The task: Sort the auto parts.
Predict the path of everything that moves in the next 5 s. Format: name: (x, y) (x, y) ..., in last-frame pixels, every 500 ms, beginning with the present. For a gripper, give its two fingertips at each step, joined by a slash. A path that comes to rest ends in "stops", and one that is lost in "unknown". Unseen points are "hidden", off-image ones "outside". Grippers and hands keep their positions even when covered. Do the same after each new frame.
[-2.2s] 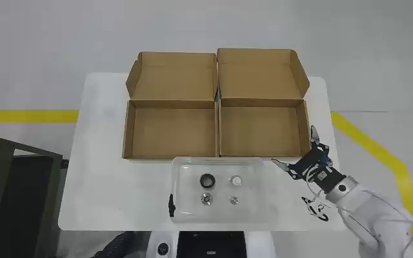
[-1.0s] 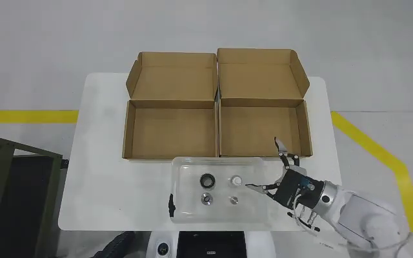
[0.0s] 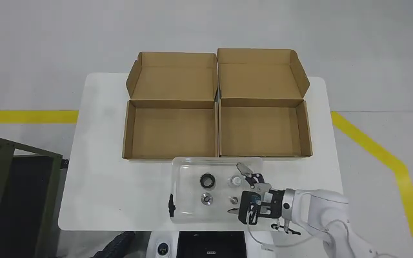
small white bottle: (236, 181) (236, 181) (235, 182) (233, 180) (236, 165) (247, 142) (250, 130) (243, 123) (238, 117) (236, 118) (235, 118)
robot's right gripper: (229, 214)/(236, 166) (229, 208)/(236, 168) (228, 198)/(233, 173) (227, 187)/(230, 174) (224, 169)/(229, 157) (240, 142)/(247, 133) (245, 129)/(252, 121) (235, 120)/(243, 113) (230, 118)/(238, 111) (222, 127)/(244, 105) (231, 126)/(260, 92)

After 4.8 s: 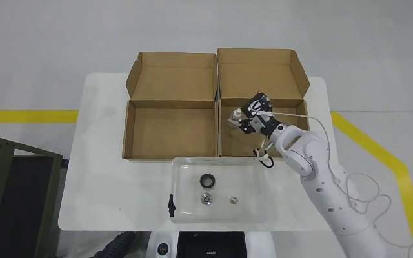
small metal sensor fitting: (234, 201) (234, 201) (234, 201) (234, 201) (234, 201) (234, 201) (234, 201) (234, 201) (233, 200) (232, 198) (230, 188)
robot's right gripper: (227, 123)/(256, 95) (229, 149)/(252, 107) (235, 192)/(248, 142) (236, 215)/(240, 166) (236, 217)/(239, 171) (235, 216)/(235, 177) (234, 213)/(233, 182) (234, 210)/(232, 188) (233, 210)/(231, 192) (230, 202)/(230, 195) (227, 195)/(227, 187)

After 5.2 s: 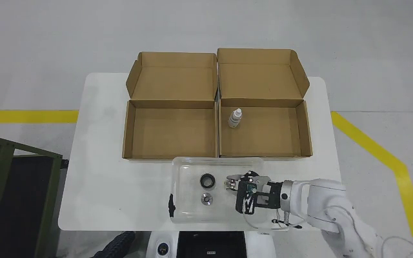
small metal sensor fitting: (230, 184) (240, 158) (245, 146) (247, 140) (248, 137) (249, 133) (247, 128) (254, 136) (253, 140) stops
robot's right gripper: (227, 188)/(228, 180) (239, 158)/(242, 151) (241, 146)/(245, 139) (240, 141)/(244, 134) (242, 140)/(245, 135) (242, 133)/(245, 128) (239, 131)/(245, 122) (242, 136)/(266, 102) (229, 156)/(251, 112) (212, 190)/(226, 143) (205, 203)/(213, 157)

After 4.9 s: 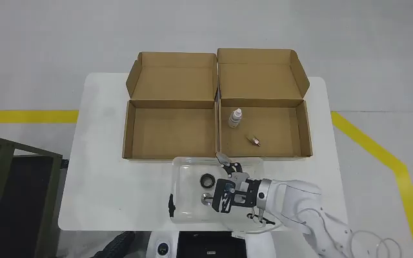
black cylindrical bushing: (207, 181) (207, 181) (207, 181) (207, 181) (207, 180) (206, 173) (206, 164) (215, 151) (220, 145) (216, 145) (204, 141)
robot's right gripper: (206, 203)/(215, 155) (202, 203)/(207, 168) (203, 199)/(208, 169) (201, 195)/(206, 167) (200, 190)/(204, 171) (199, 183)/(203, 165) (199, 175)/(205, 154) (209, 160)/(218, 138) (215, 154)/(225, 130) (208, 157)/(216, 135) (196, 150)/(202, 131)

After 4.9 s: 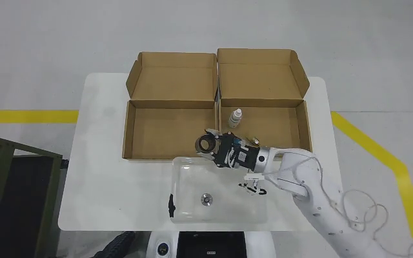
black cylindrical bushing: (205, 144) (197, 128) (196, 119) (197, 119) (197, 121) stops
robot's right gripper: (198, 153)/(204, 134) (189, 136)/(196, 119) (187, 126)/(195, 111) (188, 126)/(195, 111) (189, 131)/(200, 109) (185, 134)/(202, 97) (185, 164)/(197, 118) (199, 191)/(205, 147) (206, 212)/(207, 174) (208, 212)/(208, 181) (206, 214)/(205, 185)

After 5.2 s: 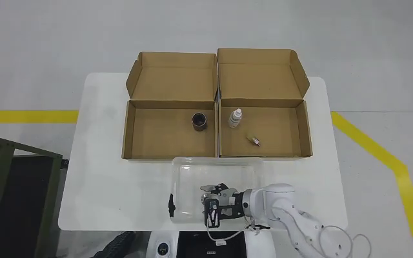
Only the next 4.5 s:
silver metal cylinder: (206, 199) (206, 199) (205, 193) (203, 181) (205, 171) (213, 163) (214, 158) (206, 152) (198, 146) (193, 142)
robot's right gripper: (204, 215)/(203, 187) (202, 212)/(202, 191) (201, 200)/(201, 188) (197, 188)/(199, 175) (198, 177)/(201, 162) (206, 171)/(210, 155) (209, 167)/(213, 152) (203, 163)/(206, 149) (192, 152)/(195, 140) (186, 147)/(189, 136)

